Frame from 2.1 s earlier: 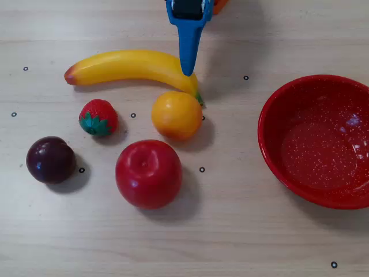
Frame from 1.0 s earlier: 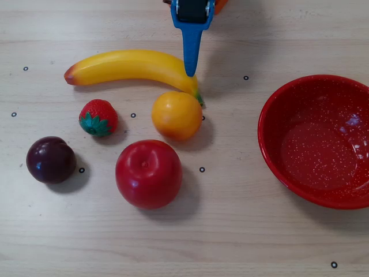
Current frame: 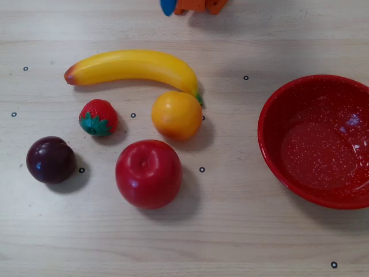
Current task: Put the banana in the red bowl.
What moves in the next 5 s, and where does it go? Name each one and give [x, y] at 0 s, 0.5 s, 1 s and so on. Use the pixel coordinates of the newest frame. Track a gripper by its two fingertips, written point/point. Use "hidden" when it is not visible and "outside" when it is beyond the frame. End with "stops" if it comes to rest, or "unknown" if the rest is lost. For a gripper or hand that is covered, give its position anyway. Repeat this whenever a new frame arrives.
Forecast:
yellow banana: [135, 68] [135, 68] [135, 68] [135, 68] [135, 68] [135, 68] [135, 68] [135, 68] [137, 65] [140, 48] [156, 34]
blue robot gripper: [168, 14]/[170, 13] [158, 34]/[160, 25] [149, 54]/[150, 38] [139, 75]/[140, 40] [140, 87]/[139, 45] [139, 96]/[138, 49] [138, 98]/[136, 50] [140, 95]/[136, 50] [138, 86]/[135, 48] [139, 66]/[133, 36] [153, 54]/[148, 24]

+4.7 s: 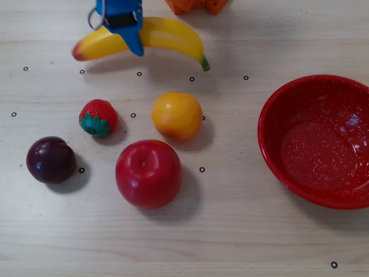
yellow banana: [142, 38] [165, 32] [187, 26] [310, 37] [342, 76] [354, 119] [348, 116] [344, 111] [346, 113] stops
blue robot gripper: [140, 55]/[133, 28] [162, 53]/[159, 21] [184, 50]/[184, 14] [315, 60]/[289, 27] [356, 96]/[317, 69] [355, 114]/[318, 99] [313, 98]/[299, 93] [254, 73]/[253, 70] [207, 62]/[207, 59] [195, 72]/[195, 69] [195, 77]/[195, 73]

